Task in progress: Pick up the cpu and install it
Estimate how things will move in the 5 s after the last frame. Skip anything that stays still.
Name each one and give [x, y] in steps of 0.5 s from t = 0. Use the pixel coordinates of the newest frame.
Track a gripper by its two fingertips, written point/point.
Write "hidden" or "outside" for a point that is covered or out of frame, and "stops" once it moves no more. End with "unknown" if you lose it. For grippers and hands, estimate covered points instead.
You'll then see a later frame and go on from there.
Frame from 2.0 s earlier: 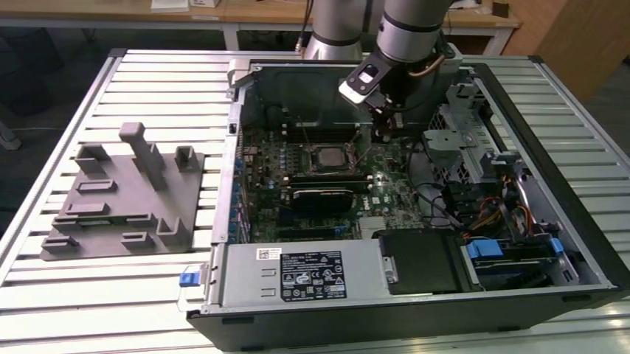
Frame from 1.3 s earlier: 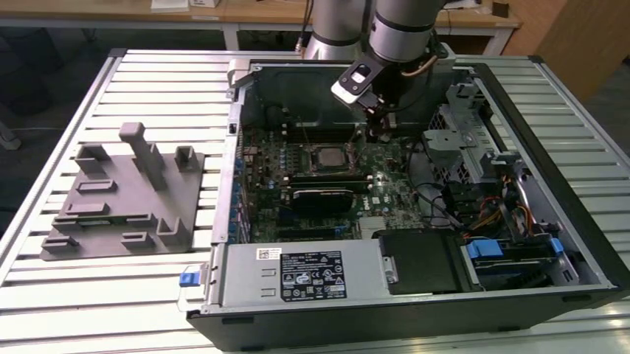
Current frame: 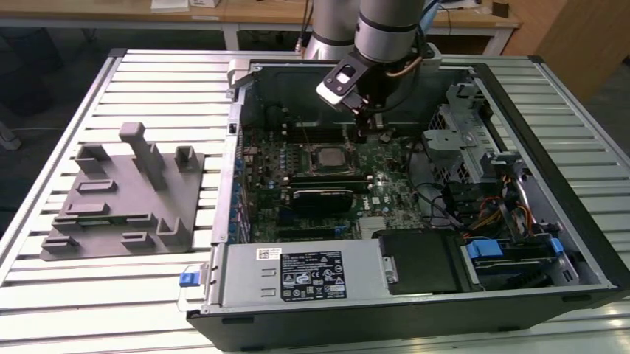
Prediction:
metal CPU socket lever: [352, 151] [352, 151] [350, 151] [348, 151] [348, 151] [348, 151] [346, 152] [344, 153] [342, 154] stops
gripper: [359, 146]/[358, 145] [357, 146]/[357, 146] [354, 146]/[353, 146] [349, 147]/[349, 147] [348, 147]/[348, 147] [347, 148]/[347, 148] [345, 150]/[345, 150] [342, 152]/[342, 152] [336, 153]/[336, 153] [330, 154]/[330, 154] [329, 154]/[329, 154]

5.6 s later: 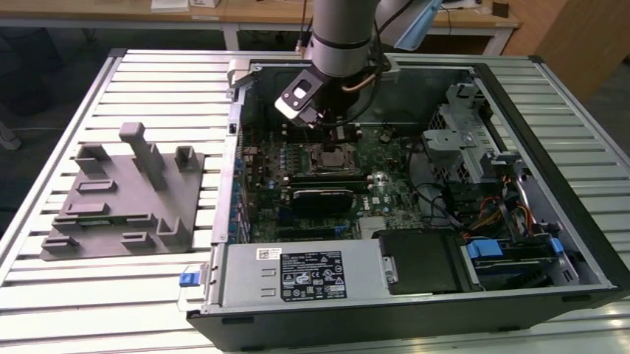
metal CPU socket lever: [336, 156] [335, 157] [334, 158] [333, 159] [333, 160] [332, 161] [332, 163] [331, 164] stops

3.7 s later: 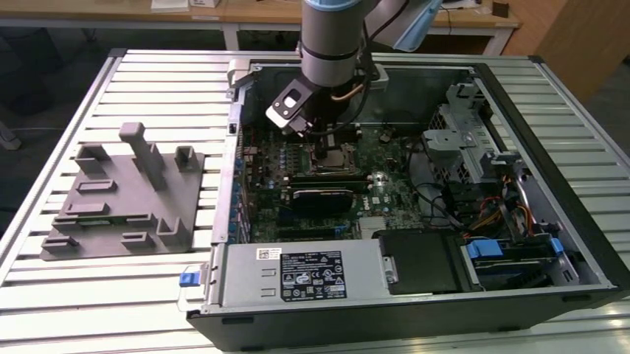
gripper: [320, 160]/[320, 160] [320, 161]/[320, 160] [320, 161]/[320, 161] [322, 162]/[322, 161] [324, 161]/[324, 161] [325, 157]/[324, 156] [326, 156]/[326, 156] [330, 156]/[330, 156] [333, 156]/[333, 156] stops

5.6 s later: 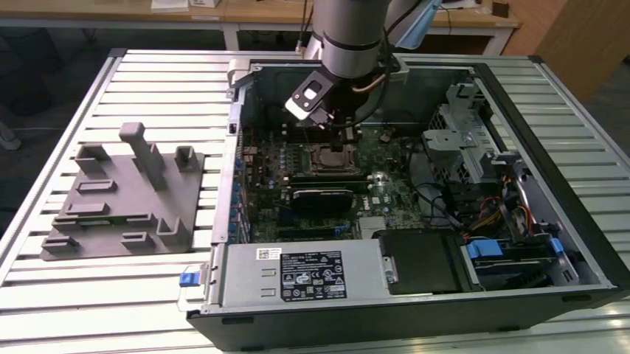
gripper: [335, 154]/[335, 154] [336, 152]/[336, 152] [336, 151]/[336, 151] [336, 148]/[336, 148] [337, 142]/[337, 142] [338, 137]/[338, 137] stops

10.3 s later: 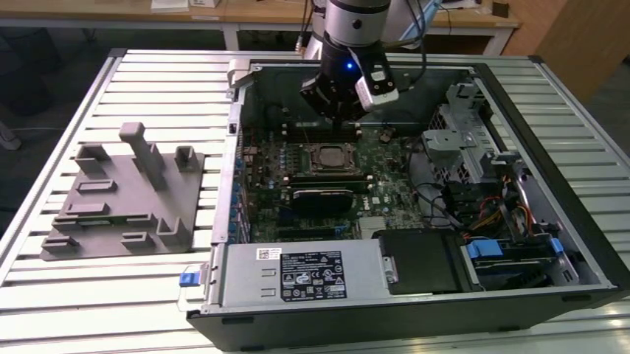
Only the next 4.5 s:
gripper: [334, 138]/[334, 138] [332, 138]/[332, 138] [328, 138]/[327, 138] [326, 138]/[325, 138] [322, 138]/[322, 138] [317, 138]/[316, 138] [308, 138]/[308, 138] [304, 138]/[303, 138] stops

